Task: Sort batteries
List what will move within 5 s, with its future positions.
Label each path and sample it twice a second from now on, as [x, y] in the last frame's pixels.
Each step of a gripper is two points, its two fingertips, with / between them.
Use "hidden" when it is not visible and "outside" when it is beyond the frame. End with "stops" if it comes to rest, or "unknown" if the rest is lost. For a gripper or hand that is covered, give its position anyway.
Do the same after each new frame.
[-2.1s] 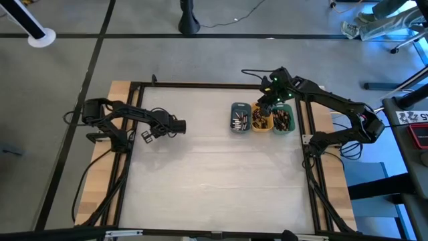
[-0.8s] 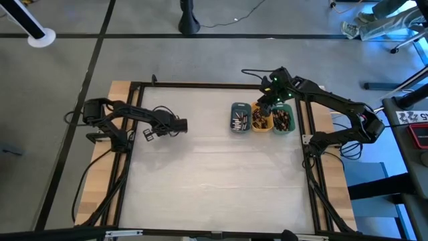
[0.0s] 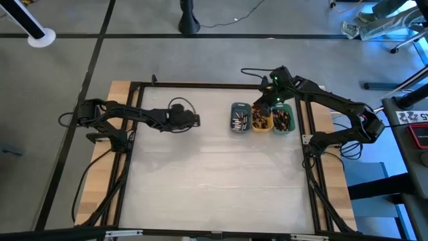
small dark battery: hidden [218, 115] [224, 118] [225, 121] [225, 122] [225, 122] [225, 122] [225, 122] [225, 122] [224, 122] [227, 114]
robot's left gripper: [188, 121]/[189, 121] [221, 115]/[222, 116] [223, 122]/[224, 123] [224, 125]/[224, 126] [224, 125]/[224, 126] [224, 124]/[225, 125] [224, 124]/[224, 125] [224, 124]/[224, 125] [224, 123]/[224, 124] [223, 122]/[224, 124] [220, 121]/[223, 128]
robot's right gripper: [253, 107]/[254, 104] [244, 116]/[241, 112] [232, 119]/[229, 113] [228, 123]/[223, 114] [227, 127]/[221, 118] [226, 125]/[221, 119] [226, 125]/[222, 120] [226, 126]/[222, 120] [224, 123]/[224, 122] [224, 123]/[224, 122] [227, 115]/[227, 114]

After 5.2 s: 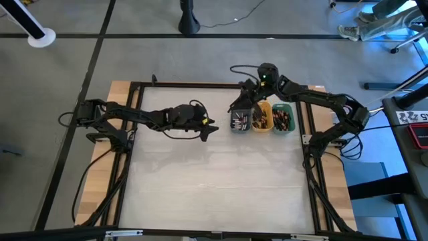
small dark battery: [229, 110] [256, 114] [267, 117] [259, 121] [255, 122] stops
robot's left gripper: [216, 122]/[219, 128] [208, 120]/[212, 125] [206, 119]/[211, 124] [203, 125]/[208, 130] [205, 122]/[211, 127] [207, 121]/[211, 127] [196, 112]/[199, 120] [177, 120]/[178, 128] [169, 122]/[169, 130] [168, 127]/[167, 135] [168, 132]/[164, 140]
robot's right gripper: [231, 109]/[230, 108] [260, 105]/[261, 105] [266, 109]/[267, 108] [262, 112]/[262, 112] [261, 112]/[263, 110] [262, 108]/[264, 106] [260, 103]/[260, 102] [257, 111]/[257, 111] [255, 117]/[255, 116] [260, 122]/[260, 121] [261, 124]/[261, 123]

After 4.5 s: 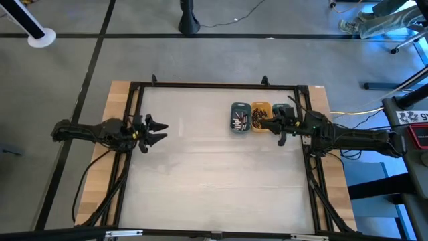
robot's left gripper: [168, 126]/[167, 134] [168, 131]/[165, 139] [169, 140]/[165, 149] [170, 137]/[167, 145] stops
robot's right gripper: [259, 121]/[259, 121] [261, 123]/[261, 123] [261, 127]/[261, 126] [261, 129]/[261, 129] [260, 133]/[260, 133] [267, 130]/[267, 130] stops

